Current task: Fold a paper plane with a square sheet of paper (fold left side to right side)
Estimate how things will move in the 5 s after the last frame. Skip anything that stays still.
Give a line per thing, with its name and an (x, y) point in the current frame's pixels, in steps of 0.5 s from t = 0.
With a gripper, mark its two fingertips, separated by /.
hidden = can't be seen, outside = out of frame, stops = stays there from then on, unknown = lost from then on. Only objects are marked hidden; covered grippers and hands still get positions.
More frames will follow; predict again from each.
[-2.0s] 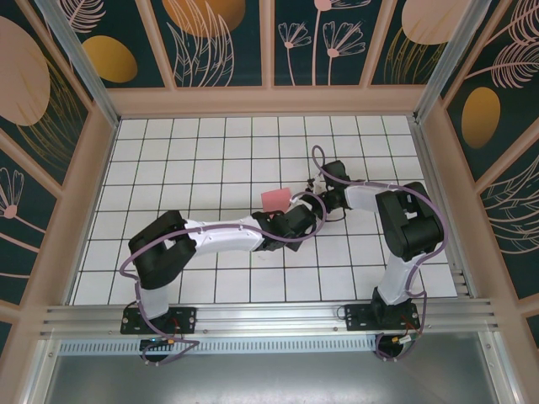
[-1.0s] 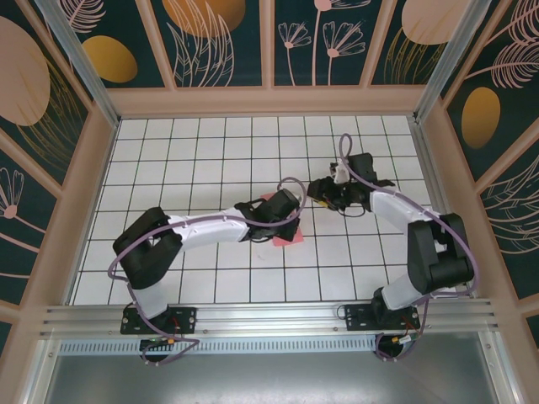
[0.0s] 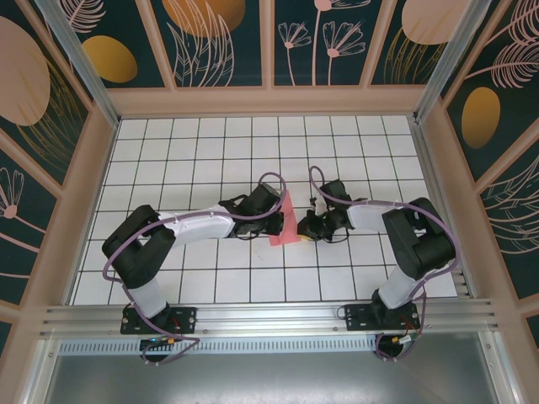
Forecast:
robot's left gripper: (278, 224)/(280, 224) (271, 223)/(273, 223) (270, 219)/(272, 220) stops
robot's right gripper: (297, 234)/(299, 235) (297, 234)/(299, 235) (297, 234)/(298, 235) (296, 234)/(298, 234) (296, 234)/(298, 234) (296, 234)/(298, 235) (295, 222)/(297, 223) (281, 208)/(283, 209) (280, 213)/(282, 214) (283, 215)/(285, 216) (284, 216)/(286, 217)

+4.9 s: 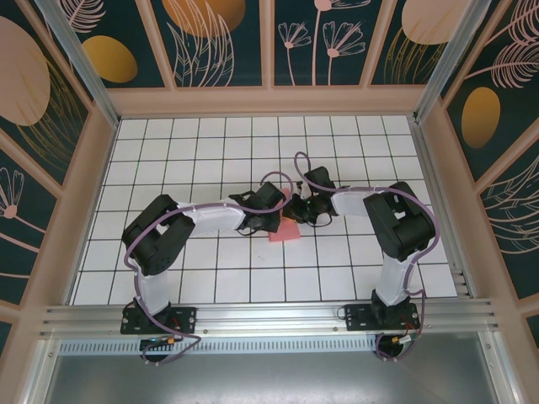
robot's left gripper: (268, 220)/(273, 221) (266, 208)/(276, 210) (279, 229)/(288, 231) (276, 235)/(284, 237) (275, 237)/(283, 238) (274, 243)/(282, 245) (271, 253)/(279, 256) (275, 234)/(283, 235) (276, 240)/(285, 241) stops

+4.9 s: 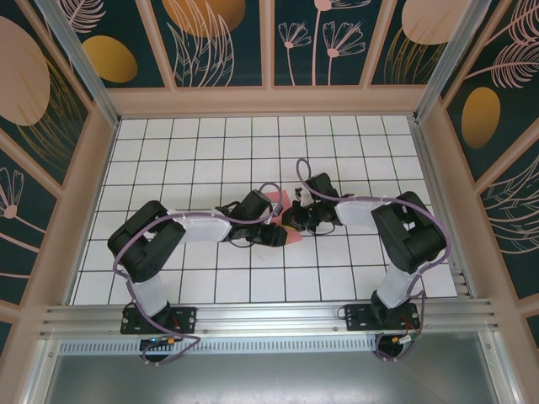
robot's left gripper: (277, 240)/(285, 241) (277, 240)/(285, 241) (277, 239)/(285, 241) (277, 239)/(285, 241) (276, 244)/(285, 246) (271, 253)/(279, 256) (258, 220)/(270, 220) (274, 215)/(282, 214) (272, 216)/(274, 216) (267, 215)/(269, 214) (247, 205)/(267, 203)
robot's right gripper: (281, 224)/(282, 224) (279, 228)/(280, 229) (280, 225)/(281, 225) (288, 213)/(289, 214) (287, 213)/(288, 214) (285, 208)/(289, 210) (300, 188)/(310, 193) (309, 205)/(320, 210) (293, 212)/(302, 217) (280, 207)/(289, 212) (281, 207)/(281, 207)

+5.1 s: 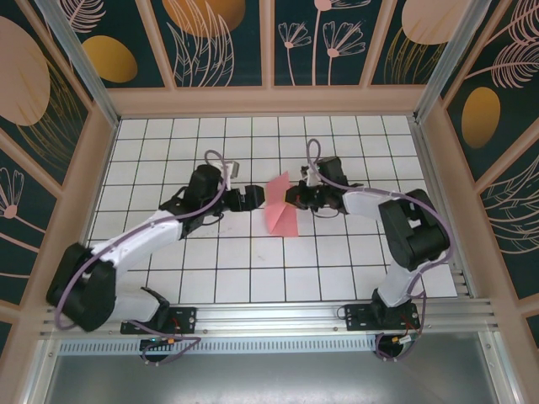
pink paper sheet: (280, 207) (277, 174) (274, 155) (274, 156) (273, 157) (264, 187) (269, 205) stops
robot's left gripper: (241, 195)/(263, 194) (250, 179)/(265, 177) (267, 178)/(272, 176) (270, 176)/(270, 176) (269, 178)/(269, 178) (250, 208)/(251, 208) (266, 219)/(277, 226) (266, 193)/(289, 200) (236, 199)/(255, 193) (244, 203)/(260, 198) (248, 211)/(261, 205)
robot's right gripper: (283, 199)/(284, 200) (292, 150)/(292, 150) (281, 148)/(281, 148) (281, 148)/(281, 149) (325, 148)/(335, 154) (367, 182)/(380, 191) (364, 187)/(377, 197) (327, 194)/(338, 201) (274, 186)/(285, 190) (273, 192)/(284, 195) (274, 193)/(284, 195)

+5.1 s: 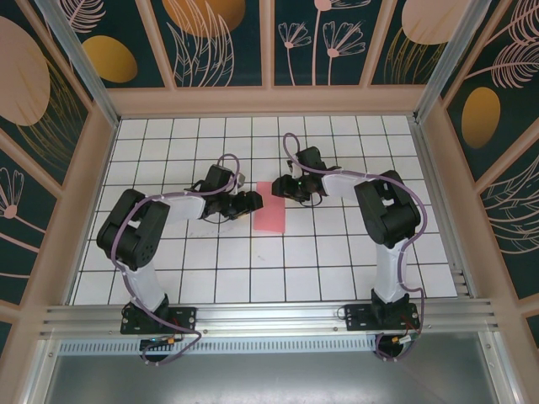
robot's left gripper: (249, 211)/(262, 205) (254, 210)/(264, 205) (259, 208)/(262, 206) (265, 210)/(266, 210) (265, 209)/(266, 209) (265, 210)/(266, 209) (265, 211)/(266, 210) (251, 210)/(262, 205) (258, 191)/(266, 187) (266, 197)/(274, 194) (265, 201)/(272, 198)
robot's right gripper: (274, 193)/(284, 195) (274, 193)/(284, 195) (274, 193)/(284, 195) (284, 192)/(301, 191) (267, 241)/(285, 225) (261, 238)/(277, 219) (268, 227)/(270, 224) (268, 224)/(269, 224) (267, 226)/(267, 226) (267, 227)/(267, 227) (265, 220)/(265, 220)

